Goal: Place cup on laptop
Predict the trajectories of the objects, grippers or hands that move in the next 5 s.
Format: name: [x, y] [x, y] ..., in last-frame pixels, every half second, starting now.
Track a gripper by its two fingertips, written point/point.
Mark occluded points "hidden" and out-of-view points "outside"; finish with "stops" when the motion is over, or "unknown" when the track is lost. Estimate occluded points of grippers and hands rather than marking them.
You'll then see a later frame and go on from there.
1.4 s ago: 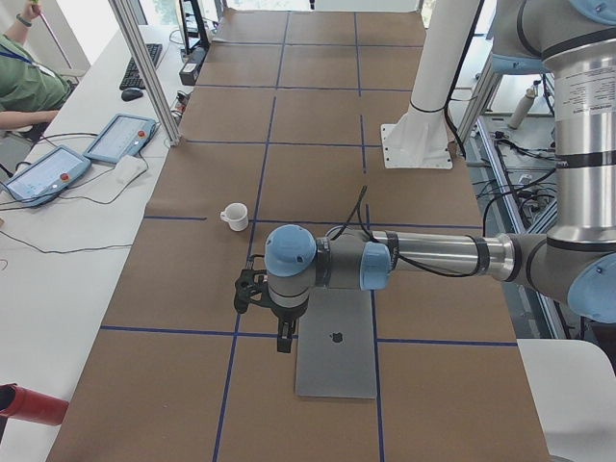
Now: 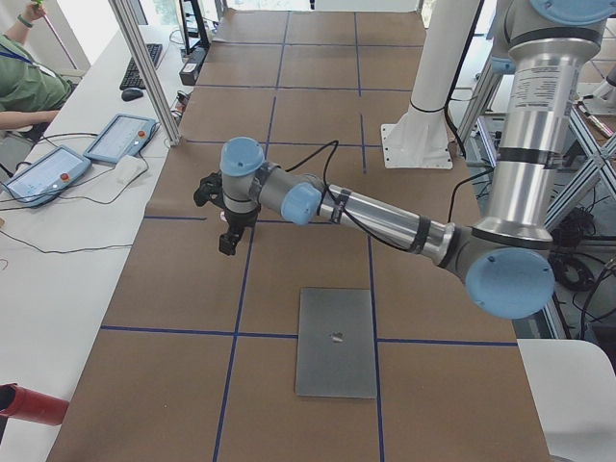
white cup: [235, 217] [235, 217] [235, 217] [235, 217] [235, 217] [235, 217] [233, 212] [232, 206] [238, 209] [280, 248] [306, 286]
black robot gripper: [226, 254]/[230, 248] [219, 237]/[222, 231] [211, 220]/[215, 215] [210, 215]/[213, 211] [215, 222]/[218, 217] [218, 224]/[221, 219] [218, 219]/[220, 215] [216, 211]/[217, 208] [221, 212]/[223, 210] [262, 252]/[263, 249] [290, 295]/[290, 291]

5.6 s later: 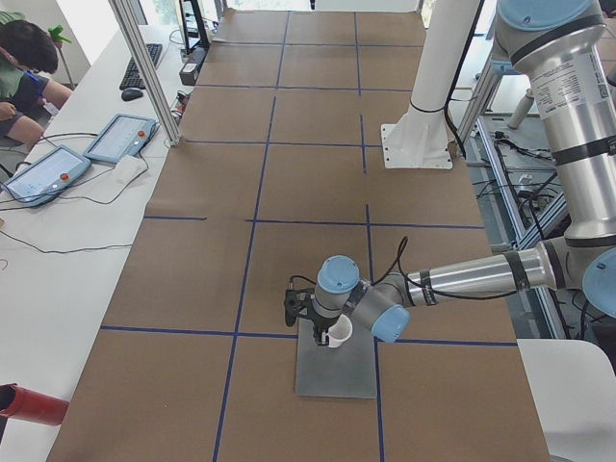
black robot gripper: [322, 345]/[322, 340] [322, 346]/[322, 341] [321, 349]/[321, 342] [312, 349]/[313, 340] [281, 339]/[283, 330] [250, 329]/[252, 320] [226, 323]/[229, 314] [246, 338]/[248, 330] [266, 353]/[268, 345] [269, 355]/[270, 347] [271, 356]/[272, 349]

